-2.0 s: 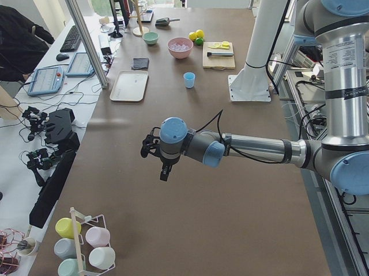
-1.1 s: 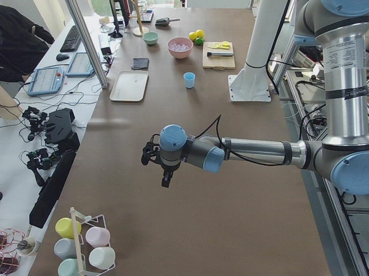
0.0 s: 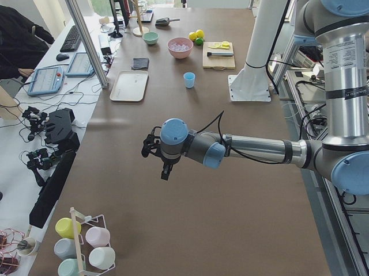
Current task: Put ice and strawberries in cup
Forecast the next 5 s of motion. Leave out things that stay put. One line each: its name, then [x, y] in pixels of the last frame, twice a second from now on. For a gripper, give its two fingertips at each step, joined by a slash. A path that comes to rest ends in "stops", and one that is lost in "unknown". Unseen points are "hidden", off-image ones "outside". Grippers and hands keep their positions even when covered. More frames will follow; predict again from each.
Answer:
robot's right gripper: [186, 10]/[184, 5] [185, 11]/[184, 7] [184, 17]/[184, 13] [181, 32]/[183, 28] [182, 43]/[185, 39] [184, 48]/[186, 44] [183, 51]/[185, 48] stops

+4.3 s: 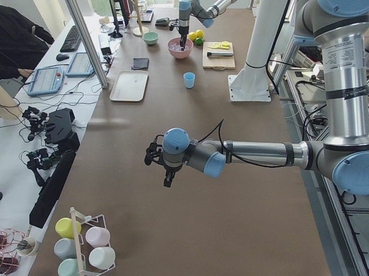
clear ice cube: [182, 50] [182, 49] [181, 48] [181, 48] [184, 57] [188, 66] [191, 74] hidden hidden hidden hidden
robot's right gripper: [184, 53]/[185, 50] [184, 52]/[184, 50] [182, 49]/[183, 47] [182, 52]/[183, 51] [188, 63]/[189, 61] [192, 73]/[193, 71] [192, 76]/[193, 74] [192, 77]/[193, 74] [187, 71]/[189, 67] [181, 56]/[183, 52] [180, 49]/[182, 45]

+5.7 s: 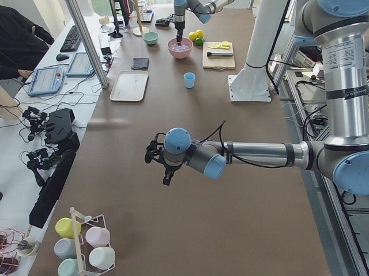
clear ice cube: [183, 49] [183, 49] [183, 49] [183, 49] [183, 49] [183, 46] [184, 50] [186, 59] [190, 69] hidden hidden
robot's right gripper: [181, 47]/[182, 43] [181, 48]/[182, 43] [182, 49]/[183, 44] [184, 50]/[185, 45] [185, 50]/[186, 47] [185, 49]/[185, 46] [184, 50]/[184, 48] [188, 64]/[189, 61] [192, 74]/[193, 72] [191, 78]/[192, 75] [188, 78]/[190, 72]

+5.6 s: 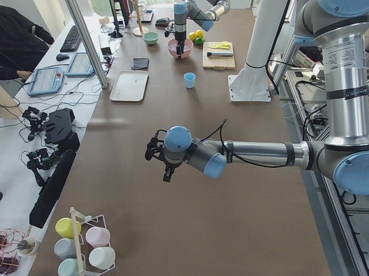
clear ice cube: [186, 49] [186, 49] [186, 49] [186, 49] [186, 49] [186, 49] [186, 49] [185, 50] [184, 51] [183, 52] [185, 64]
robot's right gripper: [180, 59]/[182, 54] [182, 47]/[183, 42] [184, 46]/[185, 41] [186, 48]/[187, 44] [188, 50]/[188, 46] [188, 51]/[188, 47] [188, 51]/[188, 48] [188, 50]/[188, 48] [185, 47]/[185, 46] [184, 53]/[184, 52] [187, 69]/[187, 67]

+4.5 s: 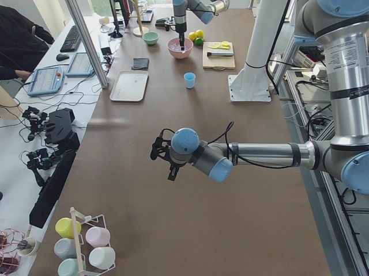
clear ice cube: [183, 52] [185, 64] [187, 75] hidden hidden hidden hidden hidden hidden hidden hidden
red strawberry: hidden hidden hidden hidden hidden hidden [170, 144] [170, 144] [170, 144] [170, 139] [171, 130]
robot's left gripper: [172, 175]/[178, 156] [172, 175]/[178, 157] [172, 175]/[178, 157] [172, 175]/[178, 157] [169, 168]/[172, 150] [167, 156]/[168, 140] [167, 145]/[168, 131] [169, 144]/[171, 132] [168, 147]/[171, 136] [168, 146]/[170, 139] [169, 141]/[170, 137]
robot's right gripper: [184, 52]/[184, 51] [187, 68]/[187, 66] [188, 77]/[188, 75] [189, 77]/[190, 75] [191, 72]/[192, 66] [186, 53]/[186, 47] [182, 42]/[182, 36] [181, 37]/[180, 30] stops

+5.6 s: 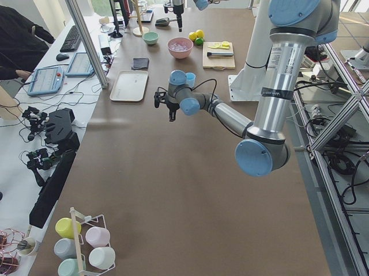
red strawberry: [172, 120] [186, 88] [189, 80] [191, 76] hidden hidden hidden hidden hidden hidden hidden
robot's left gripper: [174, 112]/[174, 108] [187, 87]/[186, 84] [192, 78]/[191, 75] [191, 78]/[191, 74] [190, 80]/[188, 70] [169, 99]/[172, 89] [157, 149]/[165, 135] [164, 181]/[170, 163] [165, 188]/[170, 169] [164, 191]/[170, 172] [165, 192]/[170, 172]
robot's right gripper: [182, 32]/[180, 26] [183, 20]/[180, 15] [186, 15]/[183, 9] [188, 14]/[185, 9] [188, 14]/[185, 9] [187, 12]/[184, 7] [186, 10]/[184, 4] stops

